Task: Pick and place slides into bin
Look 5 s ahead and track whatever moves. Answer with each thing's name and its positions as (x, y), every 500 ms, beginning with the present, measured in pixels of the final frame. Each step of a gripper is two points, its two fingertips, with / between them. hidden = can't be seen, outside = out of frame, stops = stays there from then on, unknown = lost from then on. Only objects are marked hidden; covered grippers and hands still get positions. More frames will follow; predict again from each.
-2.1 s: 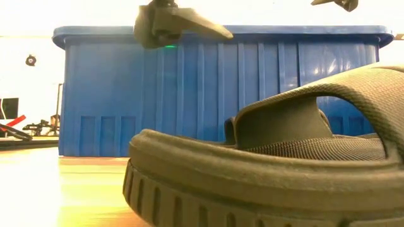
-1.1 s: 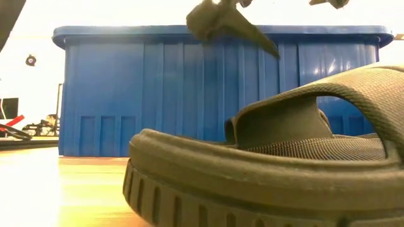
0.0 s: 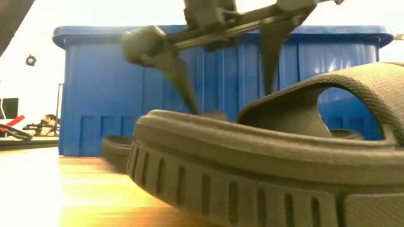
black slide sandal: (230, 143) (182, 144) (180, 144) (173, 143) (175, 110) (201, 32) (224, 4) hidden hidden hidden hidden
left gripper: (198, 117)/(268, 96) (173, 94)/(246, 83) (138, 94)/(209, 92) (110, 122)/(186, 114) (102, 113)/(154, 103) outside outside (218, 73)/(221, 63) (229, 101)/(230, 92) (238, 128)/(238, 117) (240, 134)/(240, 122)

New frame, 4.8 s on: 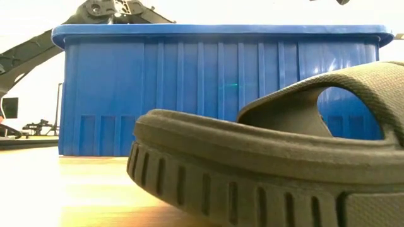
black slide sandal: (308, 155) (308, 155) (308, 155) (308, 155) (308, 155) (308, 155) (308, 155) (308, 155) (311, 160) (314, 164) (311, 99)
left gripper: (240, 136)/(240, 123) (240, 132)/(240, 120) (236, 113)/(236, 104) (230, 89)/(229, 84) (213, 41)/(211, 49) outside outside outside outside (319, 173)/(399, 101) (350, 166)/(390, 117)

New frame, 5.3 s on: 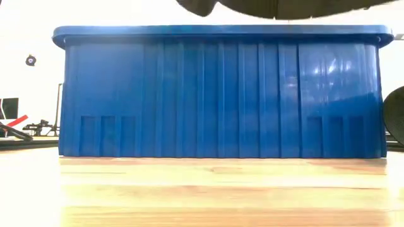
black slide sandal: (303, 3) hidden hidden hidden hidden hidden (230, 3) (254, 15) (254, 19) (255, 20) (252, 20)

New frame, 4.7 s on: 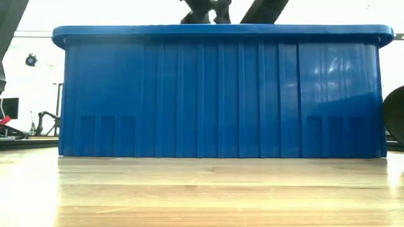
black slide sandal: (256, 20) (252, 20) (243, 27) (223, 50) (211, 69) hidden hidden hidden hidden hidden hidden
left gripper: (237, 49)/(240, 38) (243, 44)/(244, 37) (238, 46)/(238, 42) (218, 63)/(220, 59) (204, 88)/(206, 83) (201, 111)/(204, 105) (198, 120)/(202, 111) (195, 108)/(199, 100) (188, 76)/(193, 69) outside outside

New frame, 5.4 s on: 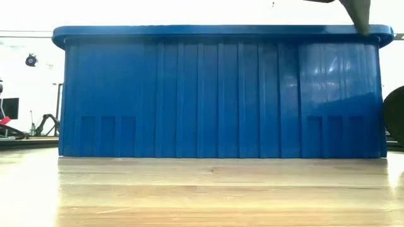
black slide sandal: (398, 117) (398, 117) (401, 117) hidden (395, 69) hidden (260, 6) (276, 28) hidden hidden hidden
right gripper: (366, 36)/(403, 16) (403, 68)/(403, 44) (403, 91)/(403, 79) (401, 87)/(403, 80) (397, 54)/(403, 50) outside outside (273, 32)/(281, 30) (265, 91)/(271, 91) (262, 120)/(268, 123) (256, 117)/(265, 123)

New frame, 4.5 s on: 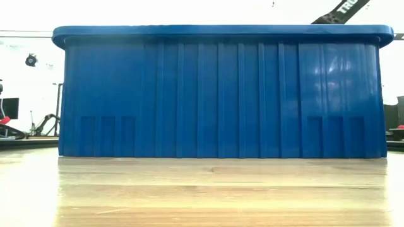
right gripper: (262, 120)/(268, 123) (256, 117)/(265, 123) (246, 85)/(256, 88) (245, 48)/(256, 44) outside outside outside outside outside outside outside

